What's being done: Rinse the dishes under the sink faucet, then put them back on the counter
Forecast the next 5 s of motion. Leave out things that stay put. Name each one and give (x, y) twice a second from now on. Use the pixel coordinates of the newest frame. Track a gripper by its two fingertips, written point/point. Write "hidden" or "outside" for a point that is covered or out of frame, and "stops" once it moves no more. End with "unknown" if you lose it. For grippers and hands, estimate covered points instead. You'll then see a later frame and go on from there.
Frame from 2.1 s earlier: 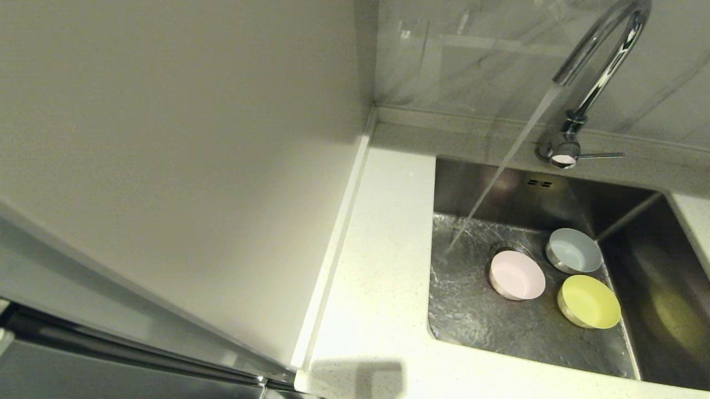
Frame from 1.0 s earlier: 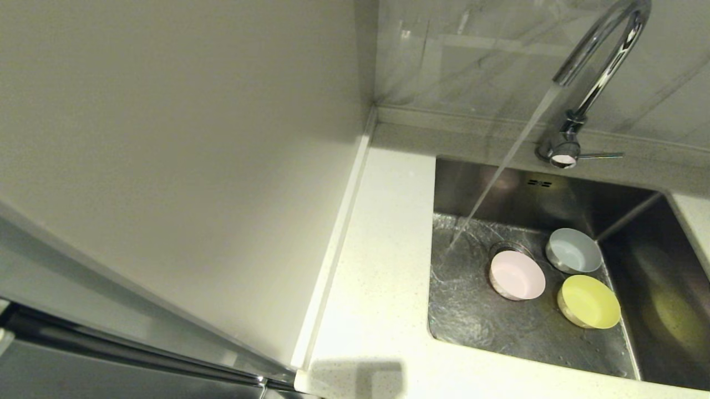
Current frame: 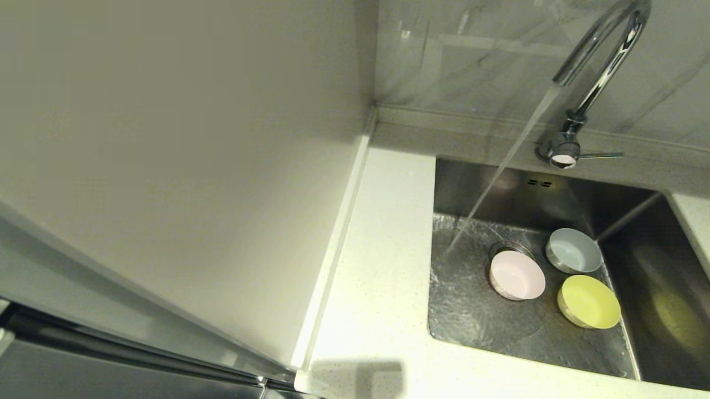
robot's right gripper: outside outside outside outside outside outside outside (677, 196)/(679, 195) (634, 188)/(636, 187) (612, 181)/(614, 181) (603, 170)/(604, 170)

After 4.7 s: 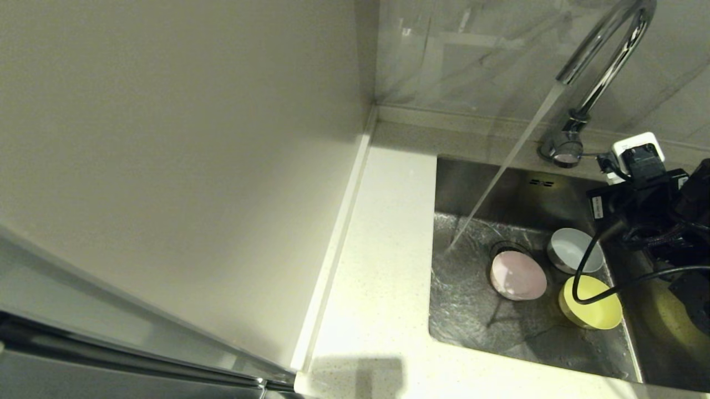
chrome faucet handle: (599, 155) (599, 155) (599, 155) (599, 155) (599, 154) (600, 147) (599, 142) stops
robot's right gripper: (608, 173)/(610, 172) (604, 167)/(605, 167) (608, 163)/(610, 163) (607, 166)/(609, 165) (599, 160)/(601, 160) (597, 145)/(598, 145) (590, 144)/(591, 144) (610, 146)/(611, 146) (647, 163)/(649, 162) (667, 222)/(668, 222) (612, 290)/(613, 290)

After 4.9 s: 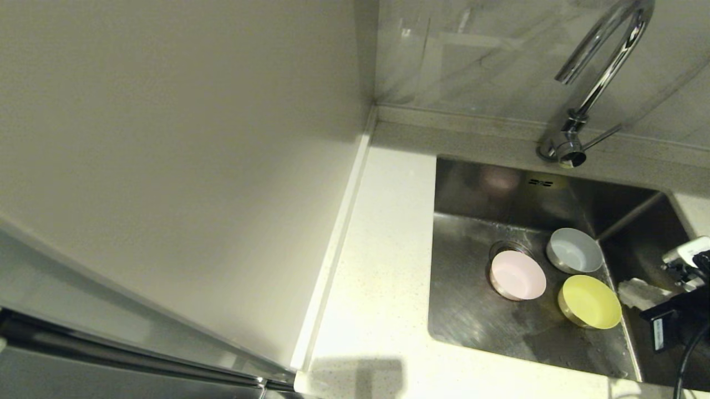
robot's right gripper: (622, 287)/(624, 287) (605, 230)/(607, 230) (639, 284)/(641, 284) (612, 284)/(613, 284) (589, 274)/(591, 273) (582, 276)/(584, 275) (550, 275)/(574, 262) (509, 240)/(541, 223) (550, 251)/(586, 229) (575, 297)/(615, 277) (537, 291)/(581, 284)

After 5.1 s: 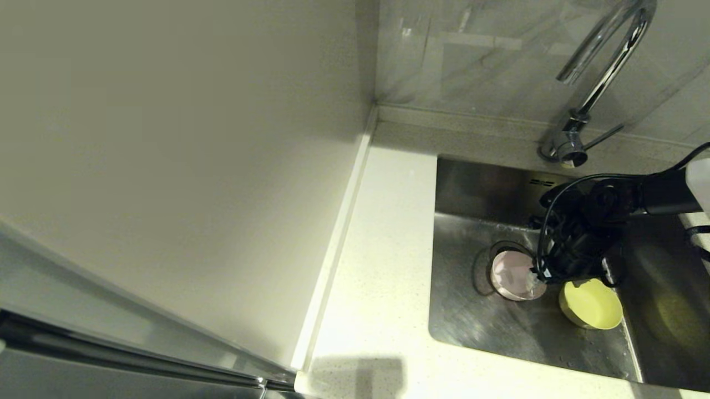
pink bowl: (518, 276) (518, 276) (518, 276) (518, 276) (517, 276) (520, 273) (550, 266) (627, 239) hidden hidden hidden
robot's right gripper: (533, 290)/(576, 284) (523, 279)/(565, 274) (521, 280)/(562, 276) (517, 280)/(557, 276) (526, 282)/(546, 279) (538, 278)/(538, 278) (572, 266)/(573, 266) (676, 275)/(678, 275) outside outside outside

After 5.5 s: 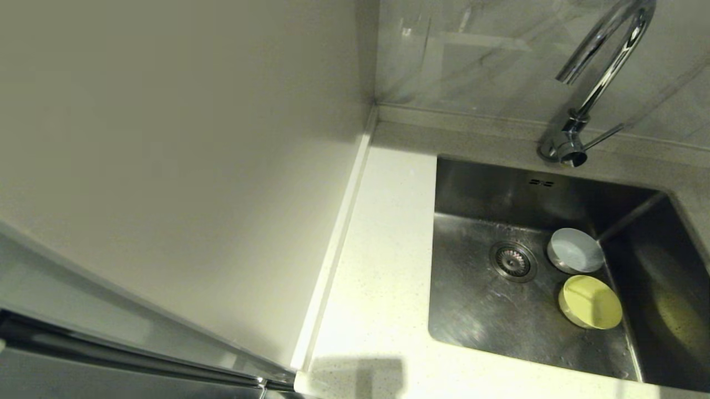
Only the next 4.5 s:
pink bowl: hidden hidden (709, 225) (709, 203) (709, 213) stops
robot's right gripper: outside outside outside outside outside outside (663, 233)/(705, 226) (635, 301)/(669, 285) (572, 280)/(606, 256) (553, 254)/(587, 230)

